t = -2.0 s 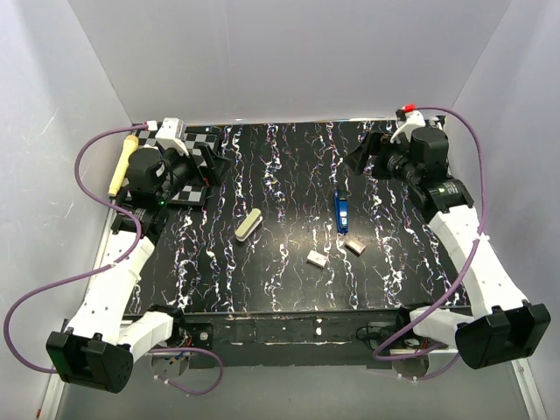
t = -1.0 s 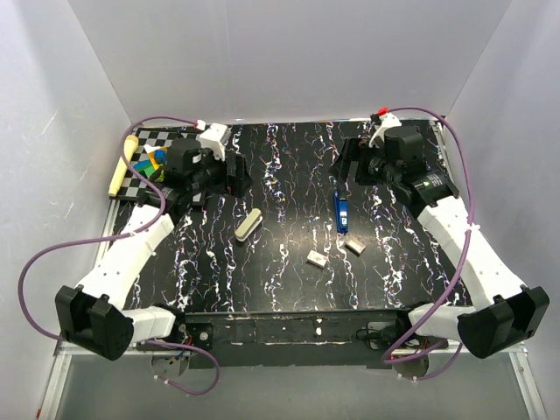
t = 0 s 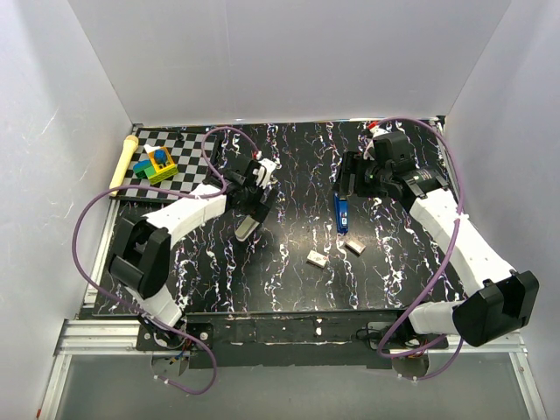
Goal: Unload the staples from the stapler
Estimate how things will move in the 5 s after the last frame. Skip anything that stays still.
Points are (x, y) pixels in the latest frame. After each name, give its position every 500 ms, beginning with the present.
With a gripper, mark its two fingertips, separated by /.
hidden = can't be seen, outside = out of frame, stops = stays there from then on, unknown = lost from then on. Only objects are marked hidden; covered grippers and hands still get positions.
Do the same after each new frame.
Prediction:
beige stapler: (248, 225) (248, 225) (249, 225) (250, 224) (266, 221) (277, 238) (281, 252) (280, 260) stops
robot's left gripper: (241, 203)/(263, 216) (247, 212)/(264, 222) (250, 215)/(261, 221) (254, 216)/(260, 220) (272, 208)/(278, 213) (286, 228)/(289, 235) (288, 243)/(289, 250) (288, 251)/(287, 258) stops
robot's right gripper: (334, 187)/(359, 189) (331, 191)/(355, 193) (330, 192)/(354, 193) (331, 192)/(353, 194) (322, 195)/(342, 193) (308, 221)/(322, 207) (305, 245)/(311, 228) (297, 251)/(300, 235) (293, 258)/(295, 243) (289, 259)/(290, 250) (287, 257)/(288, 252)

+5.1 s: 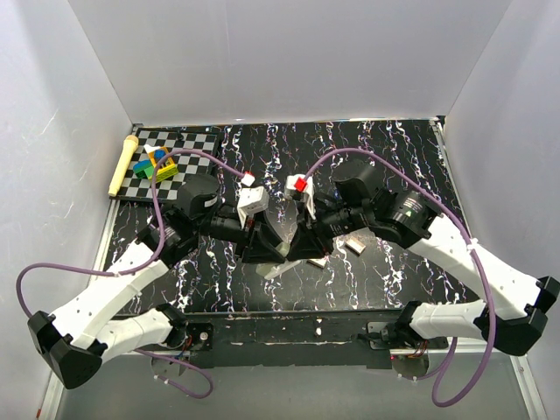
beige stapler: (277, 262) (273, 260) (271, 256) (273, 249) (275, 239) (275, 227) (273, 211) (269, 201) (264, 197) (260, 199) (257, 204)
robot's left gripper: (286, 250)/(285, 258) (286, 249)/(286, 257) (283, 231)/(284, 239) (284, 226)/(285, 234) (284, 223)/(286, 231) (281, 209)/(286, 215) (274, 189)/(281, 193) (266, 181)/(273, 182) (260, 177)/(267, 177) (258, 180)/(265, 180) (257, 186)/(264, 186)
robot's right gripper: (287, 258)/(288, 253) (287, 262)/(288, 256) (292, 278)/(293, 273) (295, 267)/(296, 263) (302, 252)/(304, 247) (308, 240)/(311, 233) (294, 195)/(294, 195) (281, 179)/(281, 179) (268, 184)/(268, 184) (266, 197)/(266, 197) (261, 211)/(261, 211)

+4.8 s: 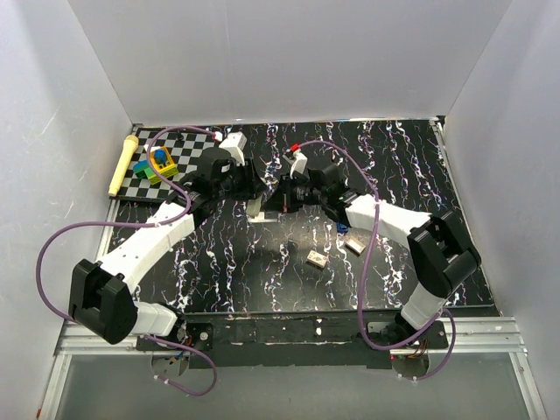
beige stapler: (258, 202) (254, 206) (249, 210) (247, 211) (246, 211) (245, 209) (241, 211) (238, 209) (239, 205) (241, 199) (242, 199)
robot's left gripper: (258, 186)/(264, 186) (255, 188)/(262, 187) (253, 186)/(260, 185) (253, 185)/(260, 184) (254, 185)/(260, 184) (252, 182)/(259, 182) (247, 182)/(254, 182) stops
robot's right gripper: (263, 207)/(263, 207) (256, 215)/(256, 215) (253, 219)/(253, 219) (250, 220)/(250, 220) (249, 223)/(249, 223) (257, 221)/(257, 221) (267, 219)/(267, 219) (256, 253)/(256, 253) (240, 251)/(240, 251) (240, 239)/(240, 239) (252, 227)/(252, 227)

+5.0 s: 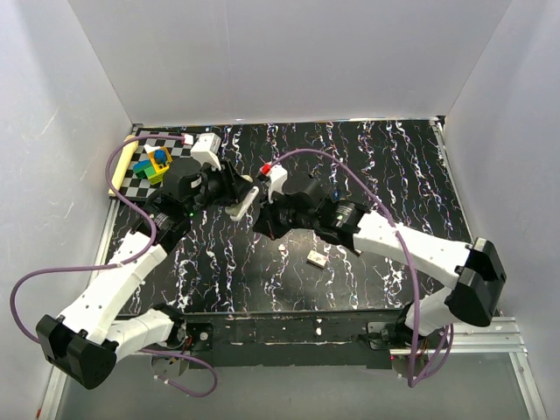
beige stapler: (242, 199) (248, 203) (259, 211) (259, 213) (256, 211) (253, 207) (255, 205) (262, 206) (268, 201) (263, 184) (252, 177)
robot's left gripper: (245, 184)/(251, 184) (255, 187)/(260, 189) (267, 194)/(270, 198) (267, 196)/(268, 201) (265, 196)/(266, 201) (263, 192)/(264, 198) (270, 191)/(271, 199) (276, 194)/(277, 202) (282, 186)/(286, 191) (257, 163)/(264, 164) (249, 163)/(256, 162)
robot's right gripper: (254, 226)/(254, 226) (279, 220)/(279, 220) (280, 222)/(280, 222) (278, 219)/(278, 219) (274, 213)/(274, 213) (265, 205)/(265, 205) (265, 203)/(265, 203) (272, 207)/(272, 207) (284, 206)/(284, 206) (297, 213)/(297, 213) (297, 221)/(297, 221)

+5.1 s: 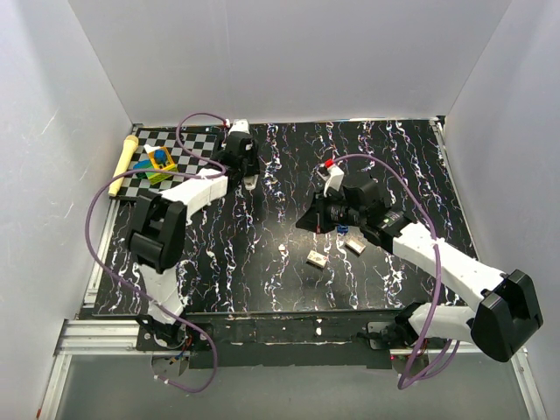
blue stapler: (341, 213) (341, 213) (341, 213) (341, 213) (341, 213) (341, 213) (341, 213) (341, 213) (340, 212) (331, 209) (300, 208)
robot's left gripper: (249, 165)/(255, 164) (246, 170)/(252, 169) (242, 177)/(255, 175) (242, 159)/(259, 157) (247, 171)/(271, 169) (237, 183)/(263, 183) (229, 187)/(256, 186) (223, 187)/(252, 186) stops
robot's right gripper: (297, 223)/(297, 223) (295, 226)/(295, 226) (293, 226)/(293, 226) (297, 216)/(301, 215) (322, 193)/(339, 195) (333, 192)/(356, 195) (333, 189)/(355, 190) (335, 196)/(353, 197) (339, 198)/(348, 198) (328, 193)/(337, 193) (300, 193)/(310, 194)

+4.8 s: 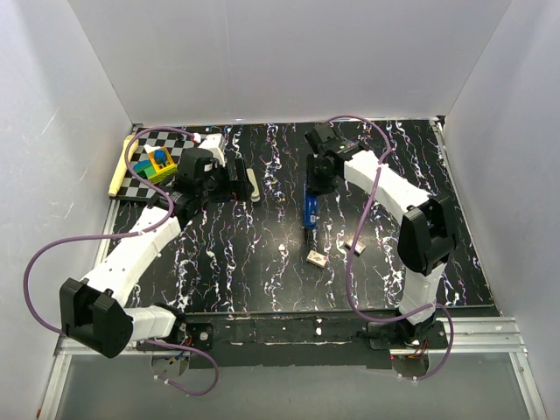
blue stapler: (311, 207) (280, 210) (264, 236) (258, 239) stops
robot's left gripper: (225, 189)/(253, 188) (219, 186)/(247, 183) (208, 181)/(238, 178) (207, 182)/(237, 178) (208, 183)/(238, 178) (212, 186)/(241, 182) (227, 191)/(254, 190) (249, 205)/(276, 210) (250, 213)/(276, 218) (253, 216)/(273, 221) (258, 218)/(269, 222)
robot's right gripper: (309, 192)/(318, 192) (280, 198)/(289, 200) (263, 219)/(272, 222) (257, 223)/(266, 225) (257, 224)/(267, 227) (256, 211)/(271, 214) (303, 197)/(320, 199) (316, 222)/(332, 222) (313, 227)/(329, 226) (312, 231)/(328, 230) (311, 233)/(326, 232)

